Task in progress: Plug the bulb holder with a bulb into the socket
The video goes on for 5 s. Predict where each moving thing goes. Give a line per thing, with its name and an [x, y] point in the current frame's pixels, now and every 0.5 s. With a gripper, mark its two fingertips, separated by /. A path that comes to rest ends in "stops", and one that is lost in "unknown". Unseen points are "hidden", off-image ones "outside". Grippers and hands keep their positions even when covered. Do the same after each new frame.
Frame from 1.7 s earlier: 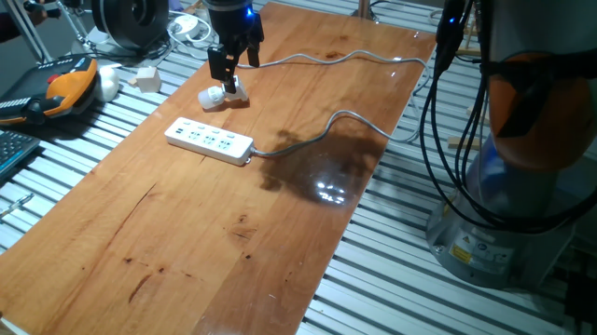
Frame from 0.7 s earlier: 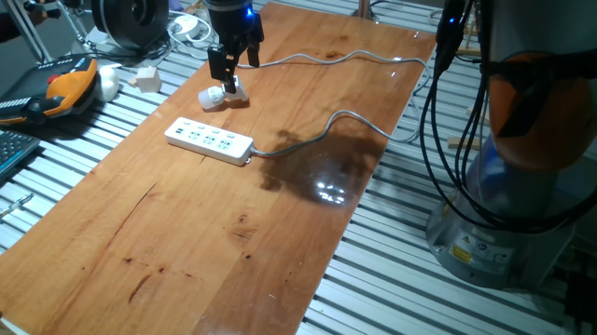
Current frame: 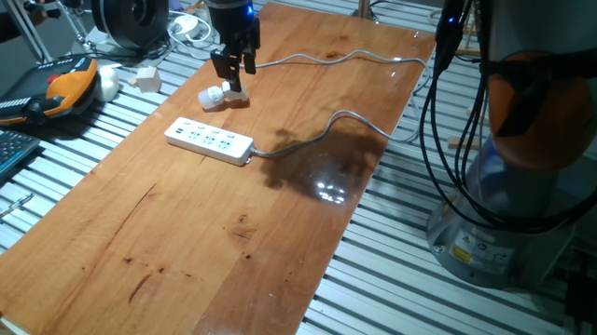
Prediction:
gripper: [238, 87]/[249, 75] [242, 84]/[245, 80] [242, 84]/[242, 84] [240, 81]/[240, 81] [243, 77]/[243, 77] [246, 78]/[246, 78] stops

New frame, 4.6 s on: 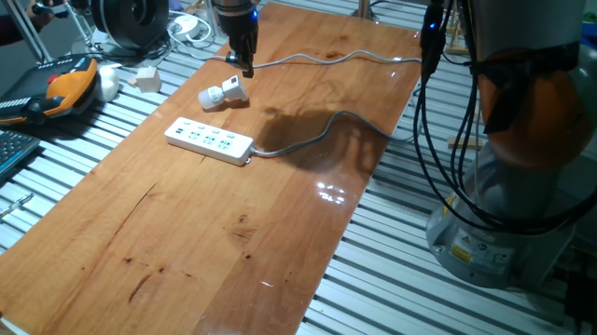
gripper: [248, 75]/[248, 75] [247, 76]/[247, 76] [244, 78]/[244, 78] [240, 75]/[240, 75] [235, 72]/[235, 72] [233, 72]/[233, 72] [232, 71]/[232, 71] stops

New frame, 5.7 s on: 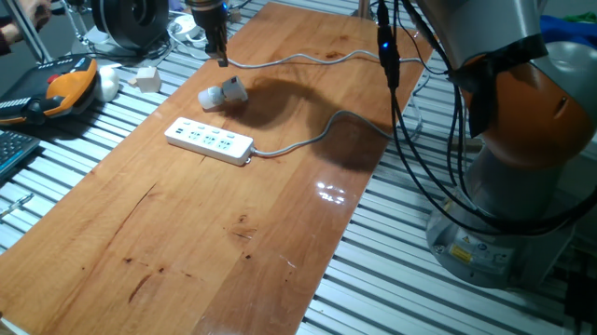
gripper: [221, 62]/[221, 62] [221, 62]/[221, 62] [221, 64]/[221, 64] [221, 64]/[221, 64] [221, 64]/[221, 64] [222, 70]/[223, 66] [220, 75]/[224, 62] [221, 77]/[224, 59] [223, 81]/[226, 63] [226, 85]/[228, 67] [226, 87]/[229, 69]

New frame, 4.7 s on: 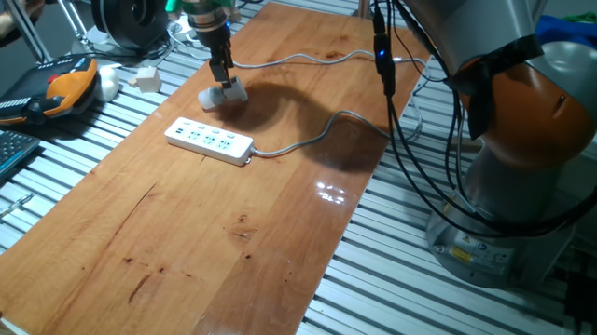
gripper: [226, 86]/[229, 68] [227, 88]/[230, 70] [228, 91]/[231, 73] [229, 92]/[232, 75] [231, 94]/[233, 77] [230, 95]/[233, 77] [230, 95]/[233, 77] [231, 93]/[233, 80] stops

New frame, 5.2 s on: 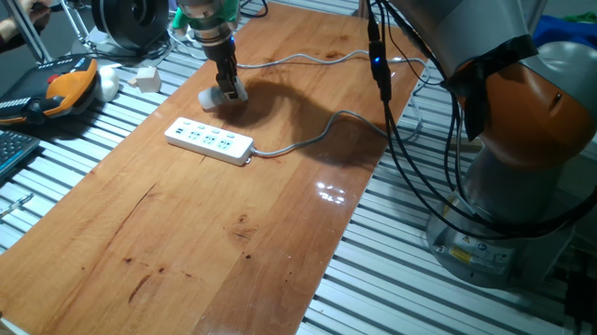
white bulb holder with bulb: [223, 93] [224, 92] [224, 91] [219, 84] [215, 80] [206, 81] [200, 86] stops
gripper: [232, 96]/[234, 84] [233, 96]/[234, 85] [232, 94]/[233, 84] [226, 86]/[230, 76] [220, 84]/[227, 74] [214, 86]/[219, 75] [208, 91]/[213, 80] [208, 93]/[212, 82] stops

